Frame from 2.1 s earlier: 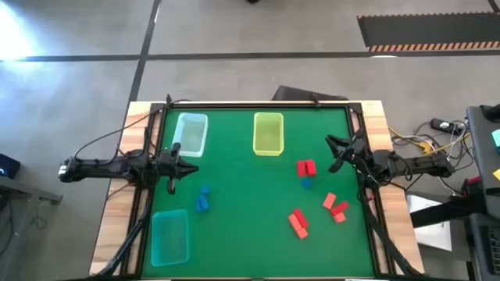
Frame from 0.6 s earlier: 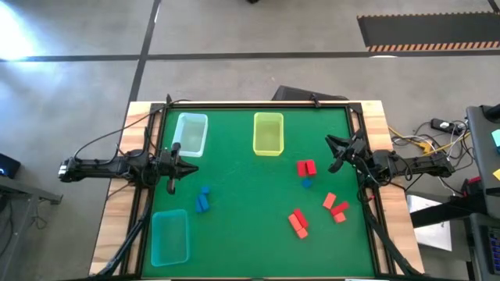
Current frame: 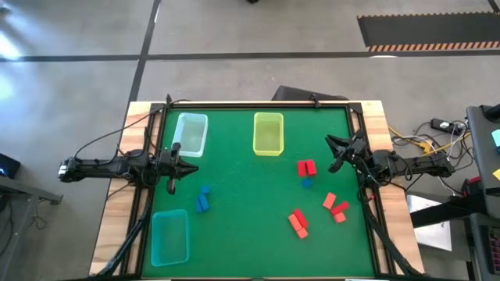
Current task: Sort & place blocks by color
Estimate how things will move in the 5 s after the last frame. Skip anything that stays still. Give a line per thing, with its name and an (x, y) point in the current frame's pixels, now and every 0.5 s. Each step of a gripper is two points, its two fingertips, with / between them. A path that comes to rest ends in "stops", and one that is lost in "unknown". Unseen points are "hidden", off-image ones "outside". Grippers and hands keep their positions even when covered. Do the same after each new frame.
robot's left gripper: (200, 170)/(200, 170) (200, 170)/(200, 170) (197, 163)/(197, 163) (189, 146)/(189, 146) (192, 146)/(192, 146) (215, 154)/(215, 154) (219, 180)/(219, 180) (207, 197)/(207, 197) (208, 185)/(209, 195) (206, 184)/(206, 195) (206, 182)/(206, 192)

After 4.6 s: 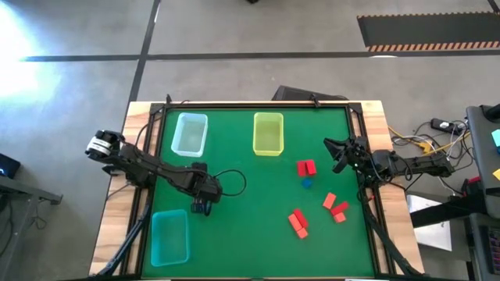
robot's left gripper: (205, 183)/(204, 194) (206, 183)/(206, 191) (211, 184)/(211, 190) (239, 169)/(240, 175) (262, 146)/(263, 152) (273, 131)/(273, 137) (266, 130)/(267, 135) (265, 130)/(266, 136) (266, 129)/(266, 137) (268, 129)/(269, 139) (277, 159)/(276, 172)

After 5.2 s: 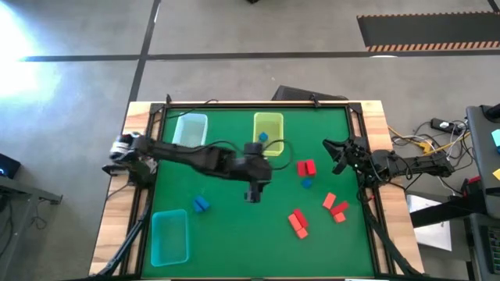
red rectangular block: (311, 167) (311, 167) (311, 167) (311, 167) hidden hidden hidden hidden hidden (284, 165) (278, 172)
robot's left gripper: (269, 168)/(269, 181) (252, 176)/(252, 189) (243, 166)/(244, 179) (243, 166)/(245, 179) (243, 165)/(244, 179) (243, 166)/(244, 179) (243, 164)/(245, 177) (243, 164)/(245, 177) (243, 164)/(245, 177) (245, 163)/(247, 176) (259, 175)/(258, 189)
robot's right gripper: (321, 144)/(322, 143) (319, 148)/(320, 147) (315, 148)/(315, 146) (301, 152)/(302, 150) (302, 160)/(304, 159) (307, 170)/(313, 166) (305, 172)/(316, 166) (307, 171)/(315, 167) (313, 169)/(318, 167) (296, 164)/(300, 160) (274, 187)/(276, 180)

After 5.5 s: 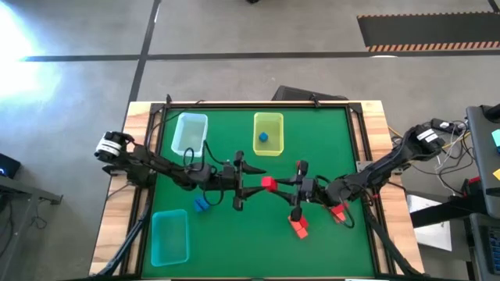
red rectangular block: (269, 183) (269, 183) (269, 183) hidden hidden hidden (186, 130) hidden hidden hidden (192, 127)
robot's left gripper: (267, 172)/(267, 186) (268, 176)/(268, 184) (269, 177)/(269, 184) (226, 141)/(230, 145) (189, 122)/(193, 125) (185, 122)/(190, 124) (184, 121)/(192, 126) (199, 126)/(207, 132) (223, 143)/(228, 152) (228, 149)/(232, 159) (228, 149)/(233, 159)
robot's right gripper: (272, 189)/(273, 183) (272, 190)/(273, 183) (273, 192)/(275, 178) (279, 188)/(282, 174) (277, 190)/(280, 176) (277, 190)/(280, 176) (277, 190)/(280, 176) (280, 185)/(285, 175) (293, 182)/(301, 175) (308, 189)/(306, 178) (309, 188)/(306, 178)

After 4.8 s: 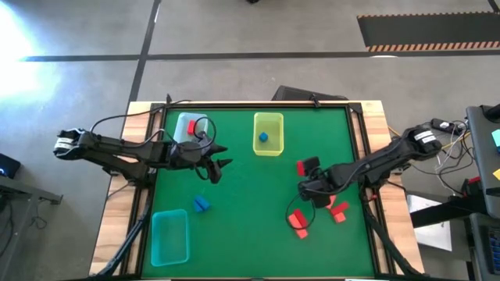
small blue cube: hidden hidden hidden hidden (272, 150) hidden hidden hidden (264, 130) stops
robot's left gripper: (228, 149)/(232, 159) (228, 149)/(233, 159) (228, 149)/(233, 159) (232, 148)/(236, 158) (235, 146)/(238, 156) (235, 147)/(238, 156) (235, 147)/(238, 156) (237, 156)/(240, 165) (241, 169)/(244, 178) stops
robot's right gripper: (308, 186)/(305, 177) (309, 187)/(305, 178) (307, 188)/(304, 181) (296, 190)/(295, 184) (271, 151)/(273, 145) (264, 127)/(266, 122) (263, 127)/(268, 118) (268, 147)/(273, 137) (269, 186)/(272, 175) (277, 210)/(281, 200) (290, 234)/(298, 226)

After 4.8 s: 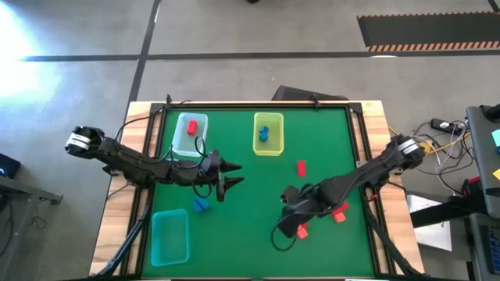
robot's left gripper: (242, 168)/(244, 178) (242, 167)/(244, 178) (242, 167)/(244, 177) (242, 167)/(244, 178) (243, 172)/(244, 183) (243, 183)/(243, 195) (258, 194)/(257, 205) (264, 191)/(264, 203) (265, 188)/(265, 198) (265, 189)/(265, 196) (253, 194)/(254, 199)
robot's right gripper: (287, 223)/(295, 215) (291, 234)/(300, 226) (290, 229)/(299, 222) (284, 222)/(288, 218) (269, 202)/(272, 197) (259, 194)/(261, 188) (262, 192)/(262, 185) (261, 197)/(261, 191) (258, 194)/(258, 187) (257, 197)/(257, 185) (267, 193)/(268, 178)

